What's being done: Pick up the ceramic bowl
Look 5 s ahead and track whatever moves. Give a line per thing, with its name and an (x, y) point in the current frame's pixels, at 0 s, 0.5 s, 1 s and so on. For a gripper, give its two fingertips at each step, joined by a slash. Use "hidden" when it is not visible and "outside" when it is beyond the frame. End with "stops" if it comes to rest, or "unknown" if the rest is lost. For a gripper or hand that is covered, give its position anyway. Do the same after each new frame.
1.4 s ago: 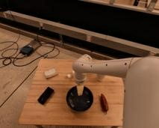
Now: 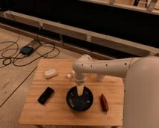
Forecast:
robot's right gripper: (78, 96)/(74, 81) (78, 96)/(74, 81) (78, 96)/(74, 81) (78, 96)/(74, 81) (78, 96)/(74, 81) (78, 96)/(74, 81) (78, 96)/(74, 81) (74, 97)/(68, 84) (73, 99)/(66, 88) (71, 95)/(69, 90) (72, 91)/(71, 91)

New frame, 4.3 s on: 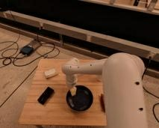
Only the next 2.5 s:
black ceramic bowl: (79, 98) (81, 98) (83, 97) (84, 94) (84, 91) (85, 87)
robot's right gripper: (72, 97)/(68, 90) (71, 92)/(71, 91) (73, 92)/(73, 91) (73, 90)/(73, 90) (73, 87)/(72, 87) (73, 85)/(72, 85)

